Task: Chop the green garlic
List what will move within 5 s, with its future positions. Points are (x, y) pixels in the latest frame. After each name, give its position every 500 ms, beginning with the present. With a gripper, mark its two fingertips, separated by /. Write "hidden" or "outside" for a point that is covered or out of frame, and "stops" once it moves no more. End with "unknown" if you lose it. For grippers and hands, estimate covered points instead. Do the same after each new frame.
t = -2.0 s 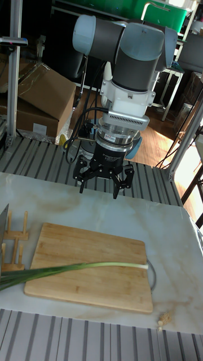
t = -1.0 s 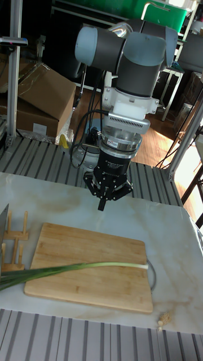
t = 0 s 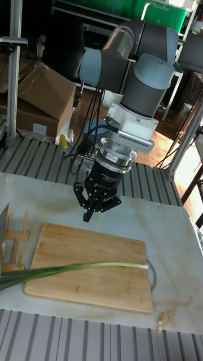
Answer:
black two-finger gripper: (84, 221)/(87, 222) (82, 220)/(85, 221) (79, 220)/(82, 221) (76, 220)/(79, 221) (77, 220)/(80, 221) (78, 221)/(81, 222) (71, 226)/(75, 226) (54, 233)/(61, 234) (47, 228)/(56, 230) (40, 223)/(50, 225) (23, 226)/(33, 229)

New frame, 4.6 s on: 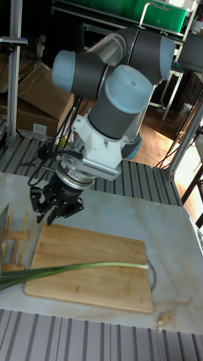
black two-finger gripper: (38, 222)/(49, 225) (19, 227)/(29, 230) (8, 230)/(18, 233) (2, 232)/(12, 234) (1, 233)/(9, 235) (0, 234)/(7, 236) (0, 234)/(6, 237) (0, 236)/(5, 238) (0, 237)/(4, 239) stops

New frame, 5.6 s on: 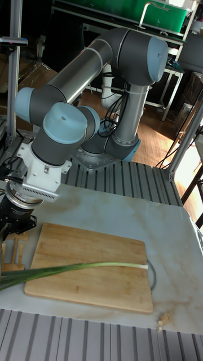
steel cleaver: (2, 244) (2, 244) (2, 244) (2, 244) (2, 246) (3, 247) (8, 243) (14, 239) (44, 236) (73, 233) (90, 237)
black two-finger gripper: (0, 238)/(3, 240) (0, 239)/(2, 241) (0, 240)/(2, 241) (0, 240)/(1, 241) (0, 240)/(1, 241) (1, 238)/(2, 239) (5, 227)/(8, 228) (10, 216)/(13, 217) (38, 214)/(40, 215) (65, 212)/(68, 212) (81, 215)/(84, 216)

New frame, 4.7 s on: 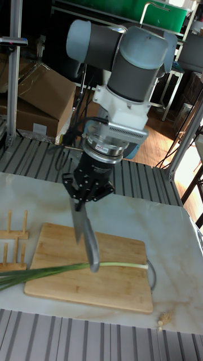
steel cleaver: (85, 232) (94, 242) (106, 255) (106, 264) (100, 270) (96, 277) (94, 284) (93, 286) (93, 285) (95, 284) (96, 284)
black two-finger gripper: (76, 211)/(79, 211) (86, 220)/(89, 220) (99, 231)/(101, 231) (100, 238)/(103, 239) (94, 243)/(96, 244) (90, 249)/(93, 250) (88, 256)/(90, 257) (87, 258)/(90, 259) (87, 257)/(90, 258) (88, 257)/(91, 258) (89, 257)/(92, 258)

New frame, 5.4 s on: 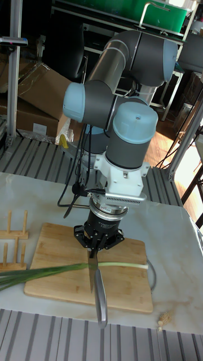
steel cleaver: (97, 284) (104, 280) (113, 275) (119, 273) (124, 273) (129, 274) (134, 277) (138, 279) (140, 280) (141, 281) (141, 281)
black two-finger gripper: (90, 258)/(93, 258) (98, 254)/(100, 255) (107, 250)/(109, 251) (113, 249)/(115, 249) (116, 249)/(119, 250) (120, 250)/(123, 251) (125, 252)/(128, 253) (129, 254)/(132, 255) (132, 256)/(135, 256) (132, 257)/(135, 257) (133, 257)/(135, 258)

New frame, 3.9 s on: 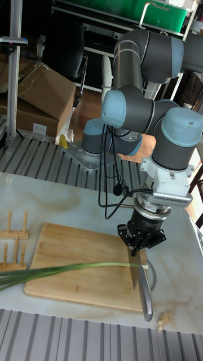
steel cleaver: (140, 280) (141, 280) (141, 281) (142, 282) (144, 281) (145, 280) (145, 280) (138, 279) (134, 279) (135, 280) (135, 280)
green garlic stalk: (62, 270) (62, 270) (63, 270) (63, 270) (64, 270) (64, 270) (65, 270) (65, 270) (65, 270) (66, 270) (67, 270)
black two-finger gripper: (132, 256)/(134, 256) (132, 256)/(135, 257) (133, 257)/(135, 258) (134, 257)/(136, 258) (136, 257)/(138, 258) (138, 257)/(140, 257) (138, 256)/(140, 257) (130, 256)/(132, 256) (125, 255)/(128, 256) (126, 256)/(129, 257) (127, 256)/(130, 257)

